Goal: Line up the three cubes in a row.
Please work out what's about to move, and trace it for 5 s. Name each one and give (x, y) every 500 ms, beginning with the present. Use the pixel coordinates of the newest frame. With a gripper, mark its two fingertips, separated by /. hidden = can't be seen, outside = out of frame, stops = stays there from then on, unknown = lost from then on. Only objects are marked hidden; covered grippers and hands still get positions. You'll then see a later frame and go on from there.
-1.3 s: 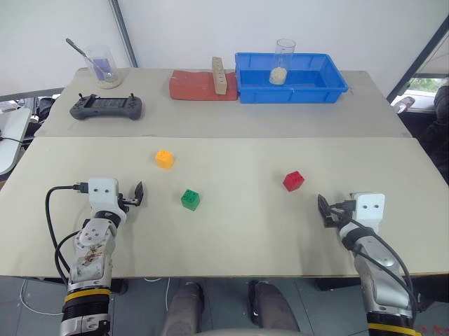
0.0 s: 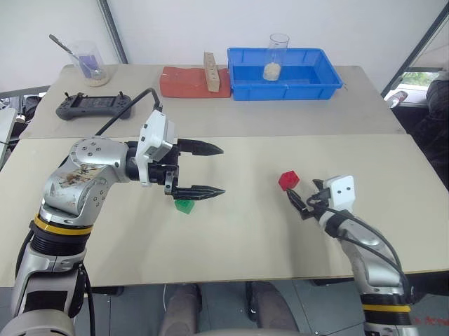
red cube: (288, 181) (288, 179) (287, 178) (252, 197) (243, 208) (244, 212) (245, 214) stops
green cube: (184, 203) (185, 202) (185, 202) (185, 202) (184, 202) (184, 202) (184, 202) (186, 200) (185, 199) (190, 200) (205, 208)
left gripper: (224, 152)/(226, 191) (223, 152)/(225, 190) (219, 154)/(223, 191) (198, 178)/(203, 214) (186, 195)/(194, 234) (180, 196)/(192, 232) (176, 193)/(190, 225) (172, 192)/(196, 210) (176, 194)/(195, 203) (185, 197)/(198, 204) (201, 202)/(209, 214)
right gripper: (287, 188)/(313, 180) (279, 183)/(305, 175) (278, 180)/(295, 174) (247, 204)/(255, 189) (240, 217)/(244, 199) (246, 221)/(245, 197) (253, 223)/(248, 192) (246, 222)/(246, 185) (246, 224)/(247, 186) (250, 223)/(252, 185) (256, 222)/(259, 185)

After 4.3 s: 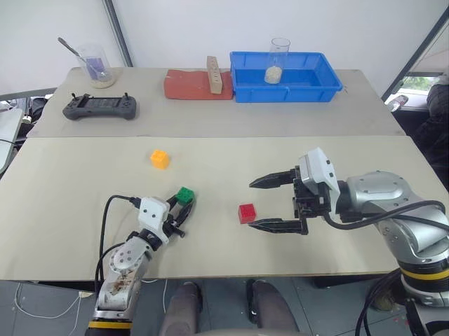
green cube: (184, 197) (199, 205) (213, 212) (218, 216) stops
yellow cube: (160, 159) (160, 159) (161, 158) (160, 159) (160, 159) (163, 158) (163, 158) (165, 169) (174, 195) (180, 213) (180, 217)
left gripper: (178, 195)/(193, 200) (194, 200)/(205, 210) (210, 205)/(216, 219) (216, 202)/(216, 230) (176, 185)/(188, 208) (143, 164)/(169, 173) (154, 154)/(175, 159) (162, 163)/(176, 169) (180, 188)/(185, 201) (190, 205)/(190, 223) (187, 201)/(185, 226)
right gripper: (248, 224)/(249, 186) (254, 223)/(256, 185) (259, 221)/(263, 184) (261, 220)/(264, 183) (248, 211)/(252, 174) (236, 201)/(241, 164) (241, 202)/(247, 166) (245, 202)/(251, 167) (246, 206)/(250, 171) (246, 212)/(249, 175) (250, 212)/(254, 176)

